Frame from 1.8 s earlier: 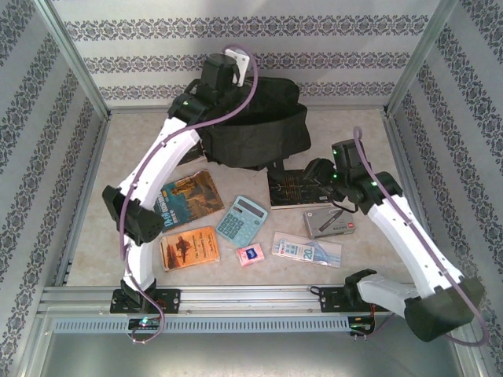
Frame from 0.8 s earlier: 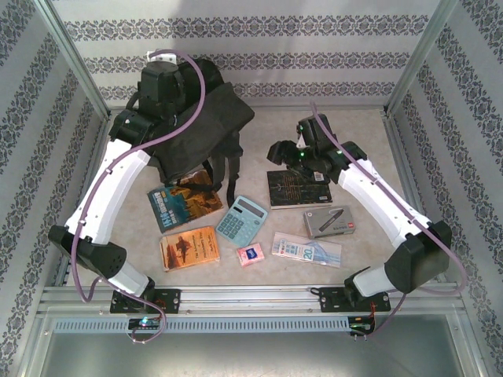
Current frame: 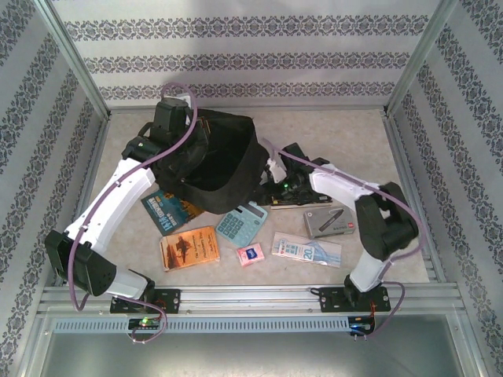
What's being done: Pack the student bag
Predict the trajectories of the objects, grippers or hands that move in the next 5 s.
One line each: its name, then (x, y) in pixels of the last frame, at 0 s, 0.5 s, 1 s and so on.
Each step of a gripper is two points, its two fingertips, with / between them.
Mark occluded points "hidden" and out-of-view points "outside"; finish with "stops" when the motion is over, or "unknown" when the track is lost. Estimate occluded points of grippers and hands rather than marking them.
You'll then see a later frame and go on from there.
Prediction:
black backpack: (212, 159) (206, 156) (204, 156) (208, 154) (212, 160) (222, 163) (234, 161) (239, 158) (238, 159) stops
light blue calculator: (241, 221) (241, 221) (241, 219) (273, 201) (309, 179) (285, 161) (250, 161) (232, 154) (228, 156) (223, 158) (221, 159)
robot's left gripper: (203, 127)/(204, 126) (201, 123)/(202, 123) (195, 121)/(195, 120) (195, 121)/(196, 121) (206, 130)/(206, 129) (222, 136)/(223, 136) (239, 133)/(239, 133) (241, 125)/(241, 125) (231, 128)/(231, 127) (231, 131)/(232, 130) (231, 134)/(232, 133)
robot's right gripper: (257, 203)/(270, 202) (251, 209)/(259, 209) (250, 212)/(252, 212) (286, 198)/(287, 198) (326, 179)/(328, 179) (298, 164)/(299, 165) (268, 156)/(269, 158) (237, 139)/(244, 149) (242, 132)/(257, 140) (257, 185)/(272, 182) (259, 246)/(275, 236)

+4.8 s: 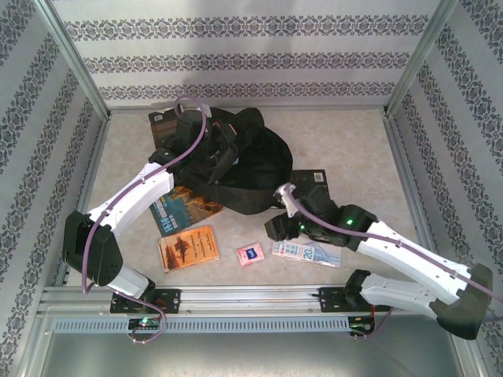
black backpack: (237, 161) (237, 161) (236, 162) (234, 161) (233, 160) (231, 158) (229, 154) (228, 145) (229, 147) (233, 154) (232, 157)
light blue calculator: (221, 159) (220, 159) (220, 159) (220, 159) (219, 159) (218, 157) (219, 154) (217, 148) (217, 147) (219, 152) (219, 155)
small pink packet: (250, 254) (250, 254) (250, 254) (255, 251) (260, 247) (267, 193) (258, 157) (229, 158) (222, 162) (222, 167) (221, 170)
robot's left gripper: (232, 132)/(232, 131) (231, 136)/(231, 136) (228, 137)/(229, 137) (227, 138)/(227, 137) (226, 137)/(226, 137) (224, 128)/(225, 128) (225, 125)/(226, 125) (228, 115)/(228, 114) (226, 113)/(226, 112) (227, 120)/(227, 120) (230, 125)/(230, 125)
robot's right gripper: (267, 226)/(282, 219) (247, 266)/(264, 249) (249, 267)/(266, 248) (242, 259)/(261, 241) (250, 257)/(260, 247) (261, 187)/(273, 184) (249, 137)/(258, 143) (226, 131)/(244, 146) (240, 129)/(259, 139) (329, 181)/(351, 199) (338, 211)/(348, 238)

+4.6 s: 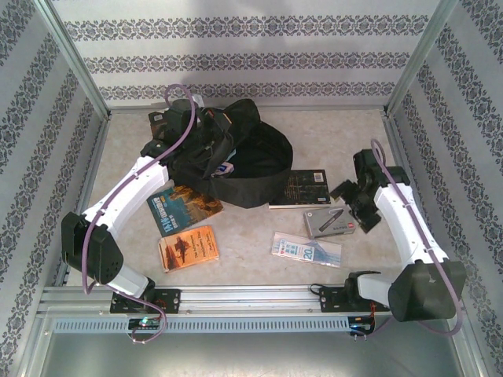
black backpack: (233, 156) (232, 158) (231, 160) (230, 161) (230, 160) (228, 155) (230, 155) (236, 149) (238, 146) (236, 152) (238, 161)
gray pen box: (329, 221) (329, 221) (329, 221) (330, 220) (333, 204) (307, 158) (260, 142) (250, 152) (239, 154) (232, 154) (233, 158)
robot's left gripper: (227, 121)/(228, 121) (229, 127)/(230, 127) (225, 129)/(225, 128) (224, 132)/(224, 131) (223, 132)/(224, 131) (223, 123)/(223, 123) (228, 124)/(228, 124) (241, 114)/(242, 114) (239, 112)/(240, 112) (230, 121)/(230, 121) (231, 133)/(232, 133)
robot's right gripper: (337, 201)/(358, 224) (337, 210)/(346, 236) (334, 206)/(341, 231) (334, 208)/(341, 231) (341, 191)/(352, 213) (311, 132)/(326, 151) (262, 120)/(279, 136) (254, 138)/(269, 156) (236, 136)/(252, 159) (251, 135)/(275, 145) (303, 212)/(324, 220)

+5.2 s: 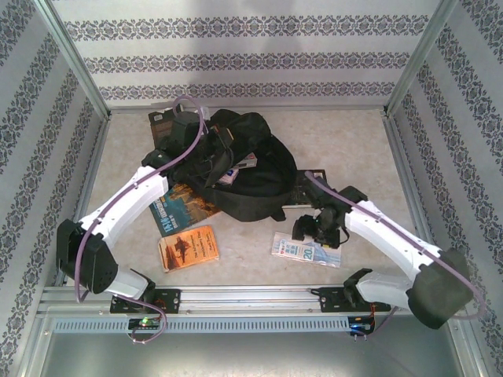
black backpack: (240, 165) (235, 168) (234, 168) (232, 168) stops
ruler set in clear pouch: (307, 250) (306, 249) (287, 241) (283, 240) (281, 239) (279, 238) (278, 237) (278, 237) (279, 234) (279, 228) (279, 227)
robot's left gripper: (229, 136)/(229, 135) (223, 137)/(223, 137) (221, 137)/(221, 137) (221, 138)/(222, 138) (228, 146)/(229, 145) (233, 150)/(234, 150) (235, 153)/(235, 152) stops
robot's right gripper: (299, 239)/(321, 244) (292, 248)/(313, 252) (271, 235)/(291, 241) (307, 225)/(325, 238) (306, 239)/(323, 252) (305, 234)/(320, 249) (296, 241)/(307, 258) (293, 235)/(300, 252) (293, 233)/(299, 249) (296, 208)/(301, 222) (299, 207)/(304, 219)

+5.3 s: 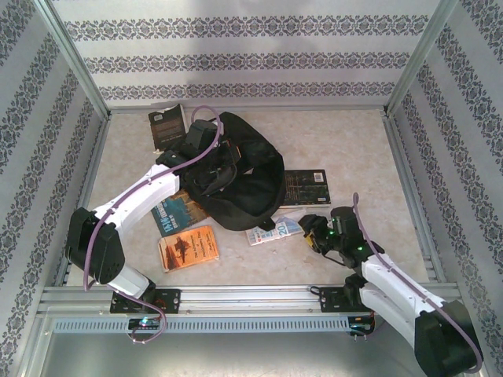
black backpack: (232, 172) (232, 172) (232, 172) (232, 172) (232, 172) (232, 172) (232, 171) (233, 168) (233, 164) stops
small pink packet: (222, 181) (222, 181) (222, 181) hidden hidden hidden (222, 180) (222, 178) (222, 175) (222, 172) (221, 171)
ruler set in clear pouch: (279, 227) (279, 227) (279, 227) (279, 227) (278, 226) (276, 219) (285, 224) (296, 201) (293, 166) (256, 163) (225, 161)
robot's left gripper: (237, 155)/(237, 154) (237, 155)/(238, 155) (237, 155)/(238, 155) (238, 156)/(239, 156) (238, 156)/(239, 156) (238, 156)/(239, 156) (238, 151)/(239, 151) (235, 134)/(236, 134) (232, 131)/(232, 131) (233, 128)/(234, 128) (230, 124)/(230, 124)
robot's right gripper: (299, 223)/(305, 235) (296, 226)/(302, 238) (295, 224)/(301, 235) (295, 223)/(300, 234) (293, 218)/(298, 229) (289, 205)/(293, 213) (298, 212)/(299, 213) (320, 194)/(321, 195) (309, 150)/(310, 151) (278, 146)/(279, 148) (237, 143)/(242, 156)

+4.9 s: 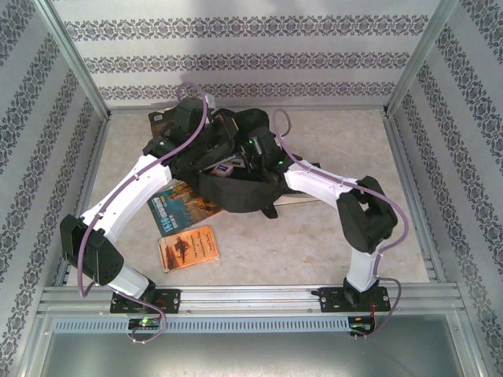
black backpack: (232, 160) (228, 162) (228, 164) (225, 165) (222, 167) (220, 169) (220, 171) (220, 171) (220, 172) (221, 173) (222, 176)
ruler set in clear pouch: (226, 161) (224, 163) (230, 173) (230, 176) (228, 178) (225, 182) (225, 183) (225, 183) (225, 183) (225, 184) hidden
black book: (296, 185) (296, 185) (296, 185) (296, 185) (296, 184) (294, 183) (290, 179) (286, 175) (286, 173) (304, 184) (320, 206)
robot's left gripper: (233, 126)/(234, 126) (224, 124)/(225, 124) (221, 130)/(221, 130) (222, 131)/(222, 131) (201, 131)/(202, 131) (201, 133)/(202, 133) (202, 138)/(203, 137) (203, 138)/(204, 138) (204, 138)/(205, 138) (209, 138)/(229, 135) (281, 131)/(300, 138)
robot's right gripper: (241, 145)/(244, 153) (235, 140)/(243, 156) (245, 139)/(259, 151) (276, 158)/(293, 165) (311, 181)/(325, 195) (302, 186)/(310, 201) (305, 181)/(308, 189) (305, 173)/(306, 176) (303, 172)/(304, 173) (321, 192)/(321, 192) (344, 219)/(345, 220)

